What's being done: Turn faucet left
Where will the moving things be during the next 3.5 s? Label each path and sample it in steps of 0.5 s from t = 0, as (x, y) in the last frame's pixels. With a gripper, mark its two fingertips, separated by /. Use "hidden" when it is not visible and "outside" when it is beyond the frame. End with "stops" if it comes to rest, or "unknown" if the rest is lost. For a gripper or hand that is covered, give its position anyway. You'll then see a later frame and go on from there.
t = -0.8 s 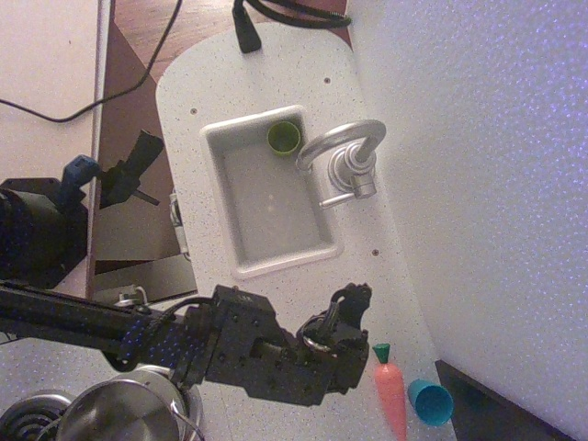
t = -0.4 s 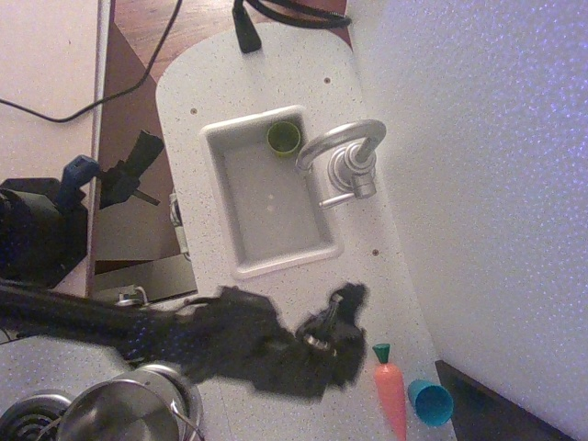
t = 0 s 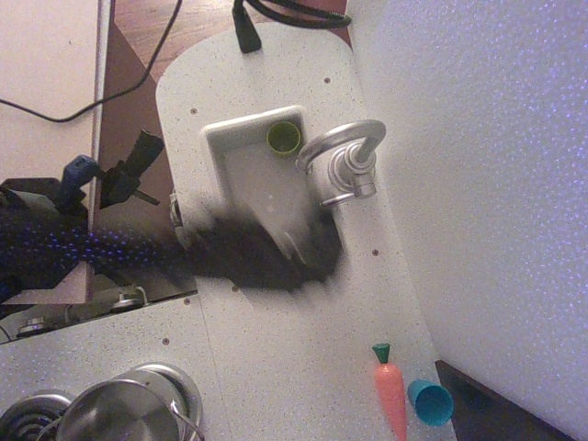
silver faucet: (347, 158) (350, 147) (351, 141) stops
black robot gripper: (316, 221)/(312, 271) (299, 166)/(296, 215) (280, 86)/(277, 130) (277, 68)/(273, 113) (279, 79)/(275, 126) (279, 79)/(275, 126) (282, 80)/(277, 128) (286, 75)/(283, 121)

